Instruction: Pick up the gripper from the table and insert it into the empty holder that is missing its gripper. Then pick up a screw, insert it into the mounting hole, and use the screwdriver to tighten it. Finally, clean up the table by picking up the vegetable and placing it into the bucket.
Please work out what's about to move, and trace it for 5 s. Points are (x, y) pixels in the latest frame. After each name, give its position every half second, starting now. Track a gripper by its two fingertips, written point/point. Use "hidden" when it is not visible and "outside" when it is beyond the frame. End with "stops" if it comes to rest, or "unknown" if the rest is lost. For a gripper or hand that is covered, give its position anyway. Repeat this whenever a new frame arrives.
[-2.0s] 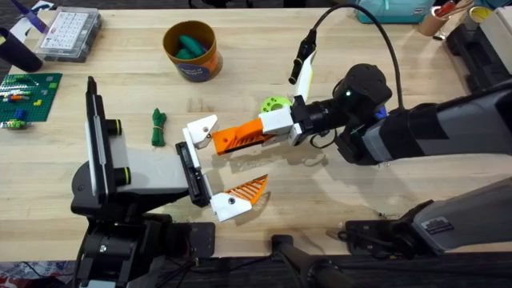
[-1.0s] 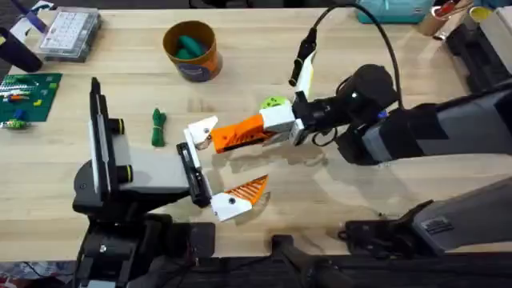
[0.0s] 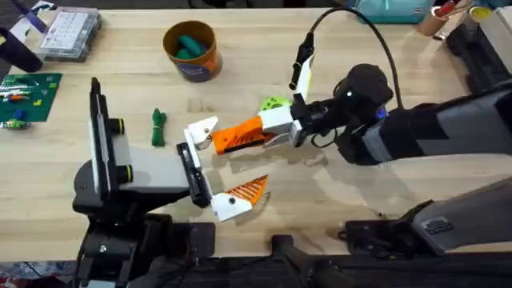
orange gripper finger with black pad: (234, 140) (234, 139) (233, 137) (232, 137) (228, 136) (221, 133) stops
robot's right gripper: (239, 137)/(239, 137) (239, 136)/(239, 136) (238, 133)/(238, 133) (237, 134)/(237, 134) (232, 133)/(232, 133) (223, 131)/(223, 131) (218, 128)/(218, 128) stops

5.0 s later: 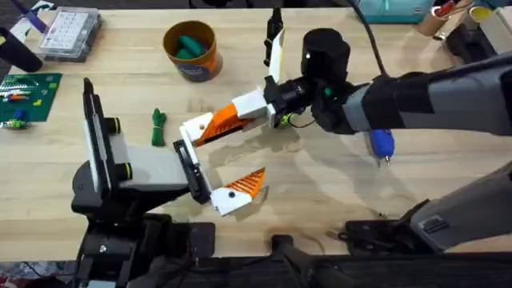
robot's right gripper: (216, 125)/(216, 125) (208, 108)/(219, 125) (226, 96)/(232, 115) (242, 110)/(240, 122) (244, 116)/(246, 136) (233, 120)/(237, 136) (232, 127)/(233, 134) (232, 128)/(233, 132) stops

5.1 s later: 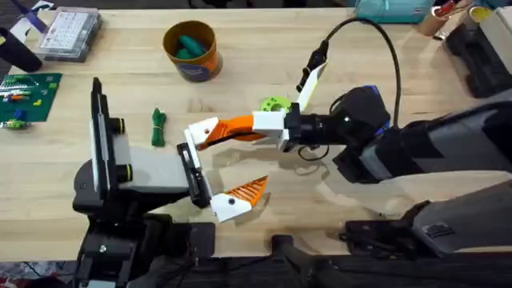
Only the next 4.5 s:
robot's right gripper: (231, 129)/(231, 129) (228, 128)/(228, 128) (228, 128)/(228, 128) (228, 128)/(228, 128) (224, 122)/(230, 139) (224, 122)/(230, 139) (253, 90)/(254, 111) (271, 33)/(268, 63) (265, 42)/(273, 67) (297, 57)/(320, 71)

